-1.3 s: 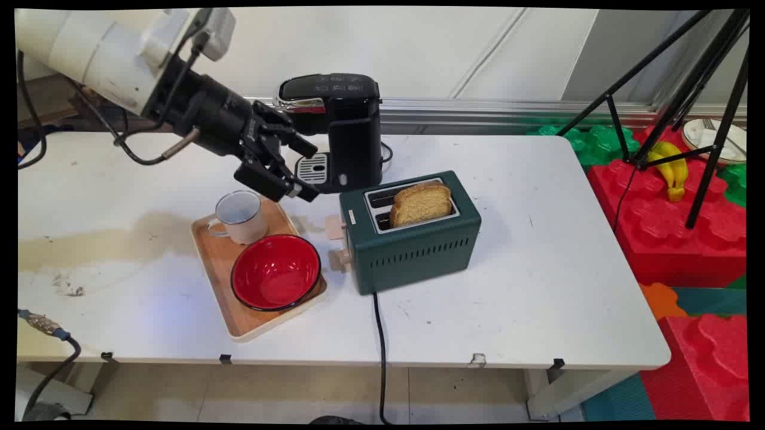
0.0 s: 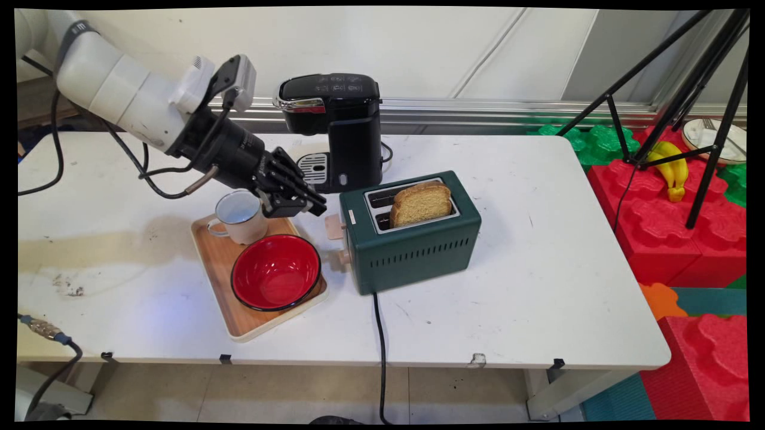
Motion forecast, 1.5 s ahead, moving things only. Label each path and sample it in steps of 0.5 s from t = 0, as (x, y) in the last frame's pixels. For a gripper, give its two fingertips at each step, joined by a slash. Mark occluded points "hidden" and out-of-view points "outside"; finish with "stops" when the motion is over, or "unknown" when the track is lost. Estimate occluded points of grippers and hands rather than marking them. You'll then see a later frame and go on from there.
black robot gripper: (322, 211)/(324, 203) (327, 218)/(331, 212) (332, 224)/(335, 218) (334, 231)/(338, 225)

